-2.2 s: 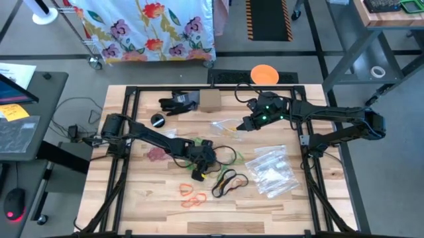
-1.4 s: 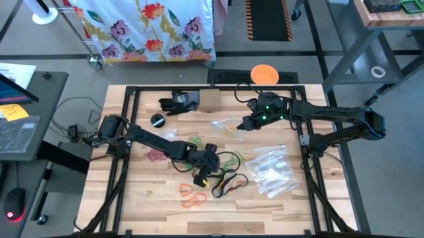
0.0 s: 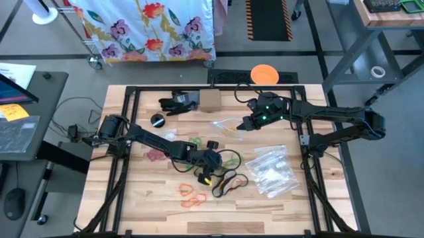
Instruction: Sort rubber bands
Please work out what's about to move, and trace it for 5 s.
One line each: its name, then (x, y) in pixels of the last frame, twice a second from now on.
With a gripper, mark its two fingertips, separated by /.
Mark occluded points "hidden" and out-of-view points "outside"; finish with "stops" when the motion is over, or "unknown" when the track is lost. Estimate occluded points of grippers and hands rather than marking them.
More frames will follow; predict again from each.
yellow rubber band: hidden hidden hidden hidden hidden (222, 145) (225, 120) (228, 115) (230, 113) (231, 115) (232, 121)
robot's left gripper: (221, 163)/(221, 165) (222, 165)/(220, 171) (224, 164)/(222, 171) (223, 166)/(222, 168) (223, 162)/(223, 162) (221, 141)/(221, 141) (226, 115)/(226, 115) (231, 111)/(231, 111) (232, 106)/(232, 106) (232, 111)/(232, 111) (233, 113)/(233, 114)

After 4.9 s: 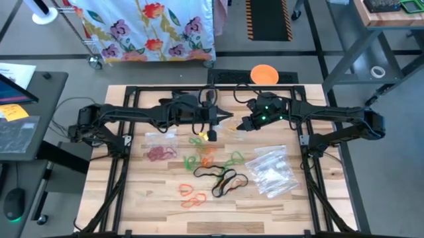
yellow rubber band: (232, 120) (231, 127) (231, 129) stops
robot's left gripper: (233, 115)/(233, 115) (231, 114)/(232, 120) (226, 118)/(226, 123) (222, 126)/(222, 131) (209, 169)/(207, 174) (213, 177)/(211, 181) (215, 178)/(213, 183) (215, 177)/(213, 182) (215, 180)/(214, 184) (209, 171)/(209, 171) (215, 183)/(215, 183)

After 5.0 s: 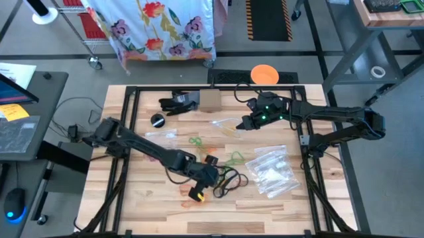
yellow rubber band: (221, 177) hidden hidden hidden hidden hidden hidden hidden (219, 165) (226, 135) (230, 117)
robot's left gripper: (215, 183)/(215, 183) (219, 177)/(218, 178) (221, 176)/(219, 182) (221, 173)/(219, 179) (220, 172)/(218, 177) (218, 170)/(216, 175) (212, 173)/(212, 173) (210, 182)/(210, 182) (219, 160)/(219, 160) (230, 129)/(230, 129) (229, 111)/(229, 111)

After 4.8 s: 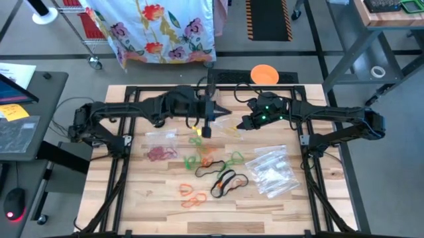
yellow rubber band: (228, 128) (228, 128) (229, 128) (230, 129) (230, 129) (230, 129) (230, 128) (230, 127) (230, 127) (230, 124) (228, 120)
yellow rubber band: (231, 117) (229, 118) (232, 119) (232, 118) (230, 123) (230, 125) (230, 127) (230, 126) (230, 126) (230, 124) (228, 119)
robot's left gripper: (231, 113)/(231, 113) (228, 113)/(228, 113) (232, 114)/(232, 114) (232, 112)/(232, 112) (228, 116)/(228, 116) (225, 112)/(226, 116) (222, 110)/(224, 115) (202, 118)/(204, 122) (196, 136)/(196, 141) (198, 137)/(199, 142) (197, 133)/(198, 138)
robot's right gripper: (236, 127)/(236, 127) (236, 127)/(236, 127) (236, 127)/(236, 127) (236, 127)/(236, 127) (236, 127)/(236, 127) (236, 127)/(236, 127) (236, 127)/(236, 127) (236, 127)/(236, 127) (236, 129)/(236, 129) (236, 122)/(236, 122) (234, 117)/(234, 117)

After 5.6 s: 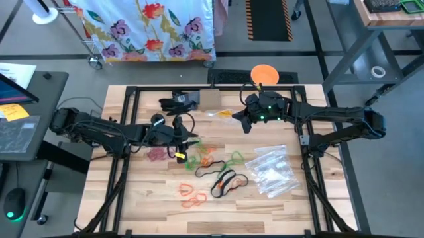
clear zip bag: (224, 116) (222, 130) (222, 131) (225, 116) (223, 116) (217, 132) (214, 143) (211, 143) (208, 143) (206, 148) (209, 154)
yellow rubber band: (226, 114) (226, 127) (226, 128) (227, 113) (227, 114) (222, 130) (217, 139) (212, 141) (208, 141) (206, 149) (207, 157)
yellow rubber band: (226, 114) (226, 127) (226, 128) (227, 113) (227, 114) (222, 130) (217, 139) (212, 141) (208, 141) (206, 149) (207, 157)
robot's left gripper: (198, 136)/(199, 141) (200, 129)/(201, 134) (199, 129)/(199, 134) (192, 115)/(194, 120) (195, 120)/(195, 124) (201, 132)/(200, 137) (203, 142)/(202, 147) (203, 143)/(203, 144) (202, 144)/(202, 144) (200, 144)/(200, 144) (202, 149)/(202, 149)
robot's right gripper: (232, 117)/(232, 117) (232, 124)/(232, 124) (232, 125)/(232, 125) (233, 114)/(233, 114) (232, 115)/(232, 115) (229, 130)/(229, 130) (223, 137)/(223, 137) (217, 141)/(217, 141) (217, 145)/(217, 138) (217, 156)/(214, 143) (209, 156)/(208, 142)

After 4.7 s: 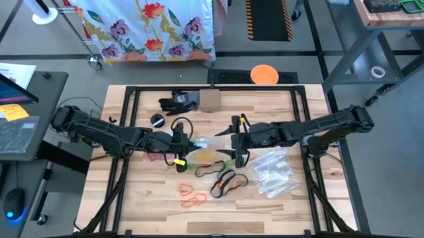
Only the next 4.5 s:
clear zip bag: (206, 151) (211, 155) (221, 159) (222, 156) (220, 154) stops
yellow rubber band: (205, 155) (208, 159) (218, 160) (219, 158) (215, 157) stops
yellow rubber band: (205, 155) (208, 159) (218, 160) (219, 158) (215, 157) stops
robot's left gripper: (202, 146)/(202, 146) (203, 151)/(203, 151) (210, 155)/(210, 155) (218, 149)/(218, 149) (222, 145)/(222, 145) stops
robot's right gripper: (216, 150)/(215, 136) (207, 162)/(205, 149) (227, 149)/(228, 141) (237, 143)/(237, 135) (220, 149)/(220, 137) (219, 147)/(219, 139) (219, 146)/(219, 143) (218, 144)/(218, 141) (219, 149)/(219, 146) (223, 148)/(224, 144)

